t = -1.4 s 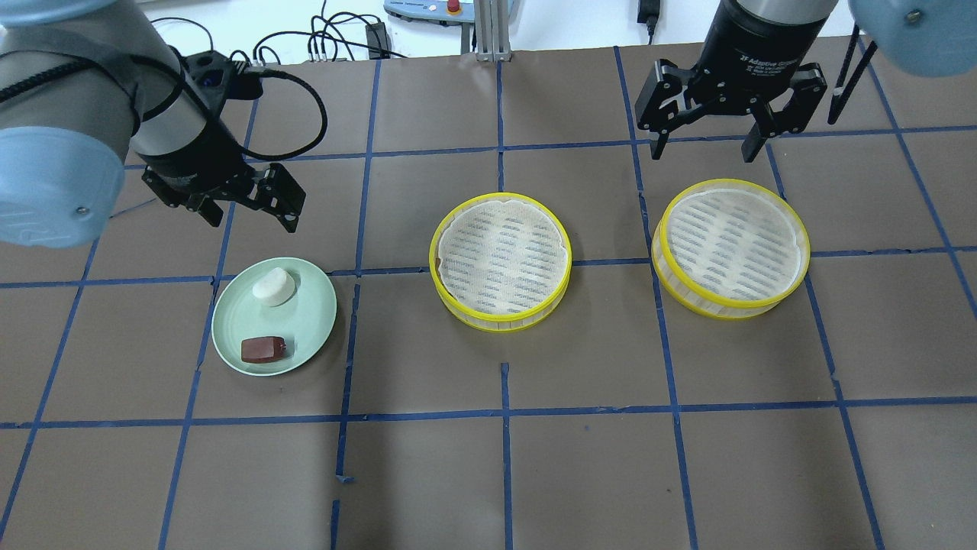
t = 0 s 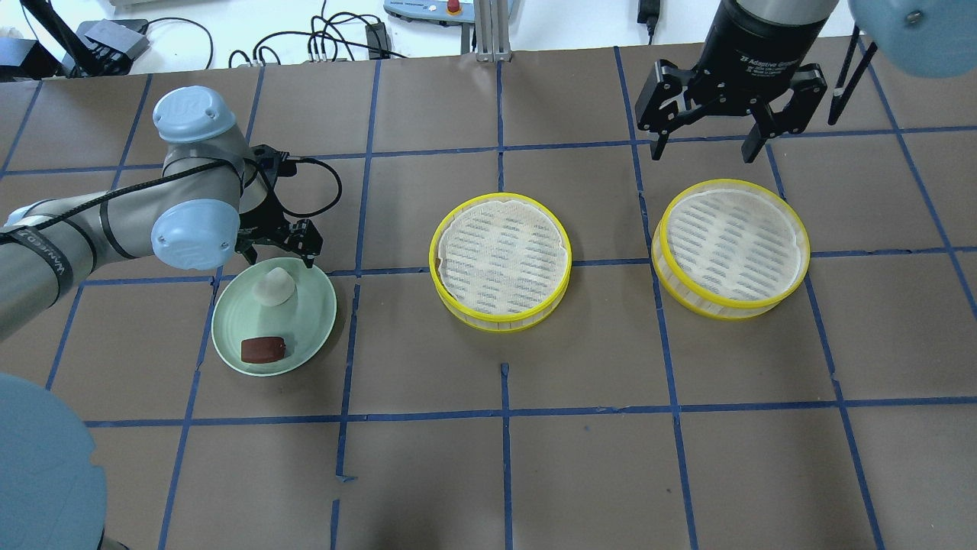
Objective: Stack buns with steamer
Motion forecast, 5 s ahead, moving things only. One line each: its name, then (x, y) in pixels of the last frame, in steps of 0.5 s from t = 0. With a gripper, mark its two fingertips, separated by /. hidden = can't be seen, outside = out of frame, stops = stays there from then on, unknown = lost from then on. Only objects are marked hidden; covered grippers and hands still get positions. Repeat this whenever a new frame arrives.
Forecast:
white bun: (273, 286) (271, 286) (272, 280) (304, 259) (436, 233) (486, 228) (496, 228) (505, 228) (512, 228) stops
robot's left gripper: (255, 268)/(306, 271) (261, 285)/(297, 289) (266, 268)/(272, 268) (311, 236)/(316, 236) (434, 223)/(438, 222) (480, 219)/(487, 217) (458, 221)/(508, 204) (446, 215)/(501, 201) (369, 209)/(425, 207) (271, 271)/(322, 275) (245, 319)/(293, 322)
robot's right gripper: (659, 153)/(743, 156) (659, 153)/(743, 156) (659, 153)/(743, 156) (659, 153)/(743, 156) (659, 153)/(743, 156) (681, 159)/(762, 160) (746, 213)/(814, 211) (783, 241)/(841, 236) (783, 246)/(825, 243) (789, 250)/(810, 248) (802, 238)/(807, 237)

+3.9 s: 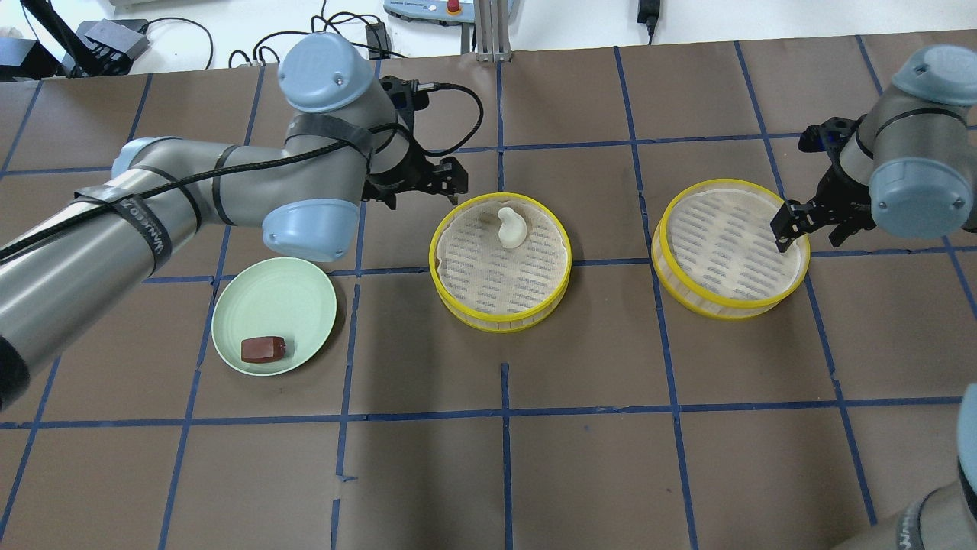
brown bun: (263, 350) (263, 350) (263, 350) (261, 350) (254, 348) (250, 335) (243, 290) (230, 235) (229, 232) (229, 231) (273, 229)
yellow-rimmed steamer tray: (731, 247) (730, 242) (729, 237) (692, 218) (596, 205) (528, 211) (512, 223) (502, 238) stops
robot's left gripper: (385, 206)/(441, 203) (283, 259)/(336, 263) (244, 314)/(293, 317) (247, 336)/(295, 336) (251, 343)/(270, 344) (254, 318)/(260, 318) (247, 255)/(253, 255) (233, 223)/(239, 224) (233, 221)/(239, 221) (233, 221)/(239, 221) (271, 219)/(277, 219)
robot's right gripper: (783, 245)/(830, 241) (787, 251)/(812, 248) (801, 241)/(807, 241) (763, 211)/(768, 211) (660, 204)/(666, 204) (594, 215)/(600, 216) (580, 228)/(585, 229) (575, 239)/(580, 239) (575, 244)/(580, 244) (564, 243)/(589, 243) (566, 196)/(630, 198)

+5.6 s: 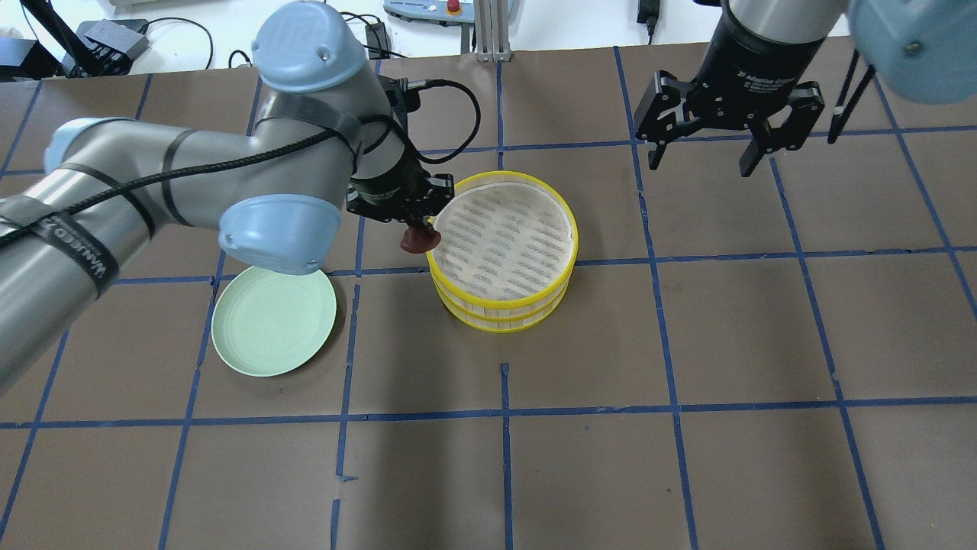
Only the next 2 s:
brown bun: (420, 238) (439, 240) (459, 241) (467, 253) (466, 258)
robot's left gripper: (418, 225)/(424, 224) (451, 214)/(456, 213) (449, 210)/(462, 208) (423, 209)/(484, 198) (369, 189)/(432, 189)
robot's right gripper: (656, 164)/(739, 170) (679, 185)/(767, 186) stops

